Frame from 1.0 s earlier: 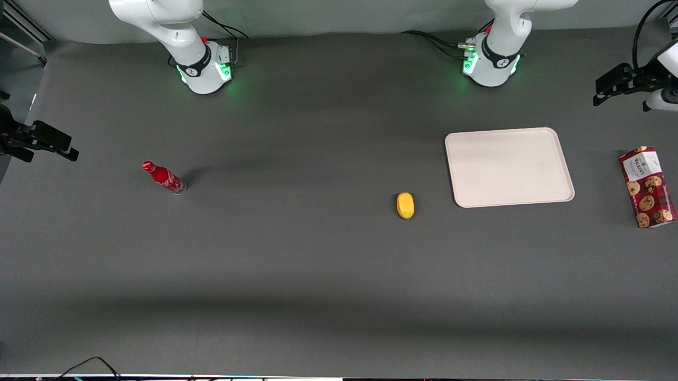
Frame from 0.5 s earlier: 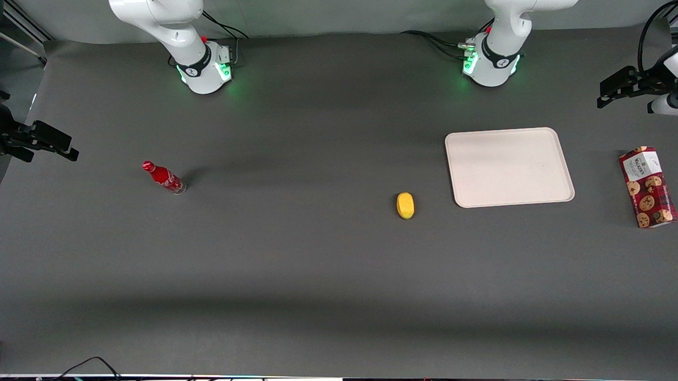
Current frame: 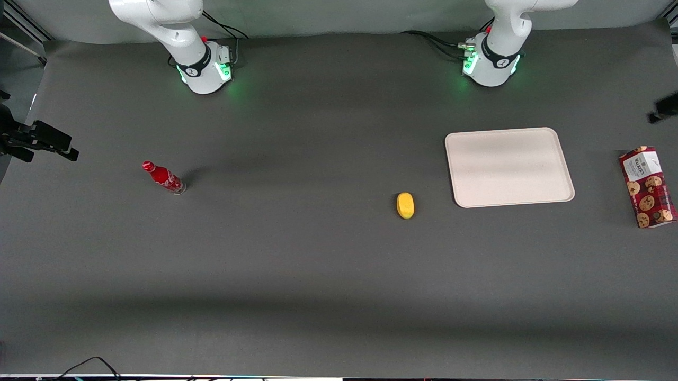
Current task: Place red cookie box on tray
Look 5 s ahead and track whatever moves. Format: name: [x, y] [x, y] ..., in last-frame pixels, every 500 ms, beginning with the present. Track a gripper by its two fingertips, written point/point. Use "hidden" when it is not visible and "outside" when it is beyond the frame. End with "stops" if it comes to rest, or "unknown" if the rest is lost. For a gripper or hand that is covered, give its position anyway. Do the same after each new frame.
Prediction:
red cookie box: [647, 187] [647, 187] [647, 187] [651, 188] [655, 189] [658, 189] hidden [677, 119] [610, 144] [584, 154] [568, 161]
gripper: [655, 121]/outside [675, 180]/outside outside [646, 201]/outside [643, 203]/[654, 205] [673, 202]/outside outside outside [604, 163]/[614, 164] [567, 178]/[575, 179] [558, 173]/[584, 175]

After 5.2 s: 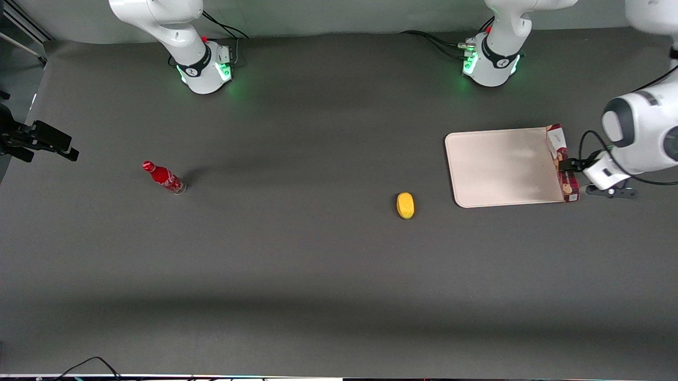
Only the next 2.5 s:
gripper: [562, 169]/[592, 172] [601, 157]/[637, 160] [637, 131]/outside [594, 104]/[643, 105] [588, 101]/[635, 103] [589, 101]/[637, 104]

